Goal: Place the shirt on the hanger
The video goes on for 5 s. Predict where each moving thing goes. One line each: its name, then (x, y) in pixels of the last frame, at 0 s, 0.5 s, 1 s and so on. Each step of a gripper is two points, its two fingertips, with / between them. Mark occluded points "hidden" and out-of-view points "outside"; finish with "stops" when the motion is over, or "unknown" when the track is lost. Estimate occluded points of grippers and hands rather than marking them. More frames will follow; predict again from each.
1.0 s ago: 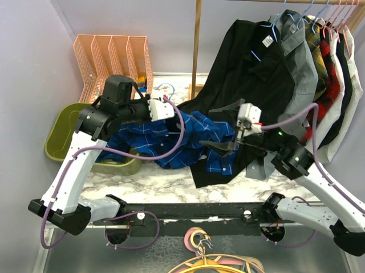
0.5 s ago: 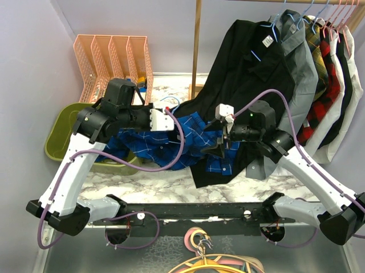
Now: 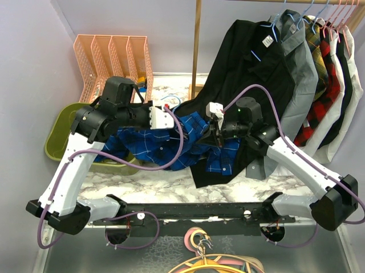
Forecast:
blue plaid shirt: (174, 143) (174, 141) (174, 142) (174, 138) (184, 129) (211, 107) (221, 97) (227, 90) (224, 94) (220, 98) (220, 99)
light blue hanger: (173, 122) (173, 114) (177, 116) (187, 111) (211, 96) (247, 54) (255, 30) (255, 11) (244, 17) (235, 25) (233, 27)
left gripper: (180, 127)/(179, 132) (179, 121)/(178, 126) (182, 121)/(180, 126) (167, 99)/(173, 118) (136, 66)/(159, 97) (85, 43)/(130, 71) (82, 49)/(125, 73) (80, 52)/(122, 73) (76, 61)/(114, 74) (71, 73)/(102, 75) (66, 87)/(95, 86)
right gripper: (198, 140)/(196, 143) (196, 133)/(194, 136) (194, 129)/(194, 133) (203, 127)/(202, 131) (224, 111)/(223, 115) (254, 76)/(253, 80) (258, 47)/(257, 51) (255, 27)/(254, 31) (245, 45)/(245, 54) (236, 69)/(237, 85) (236, 106)/(239, 122)

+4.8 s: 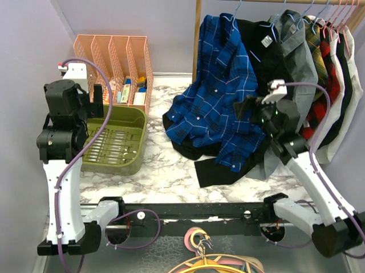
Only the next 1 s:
left gripper: (68, 85)/(98, 85) (61, 90)/(90, 88) (62, 93)/(89, 90)
right gripper: (234, 103)/(238, 119) (240, 114)/(241, 130) (245, 120)/(245, 138)

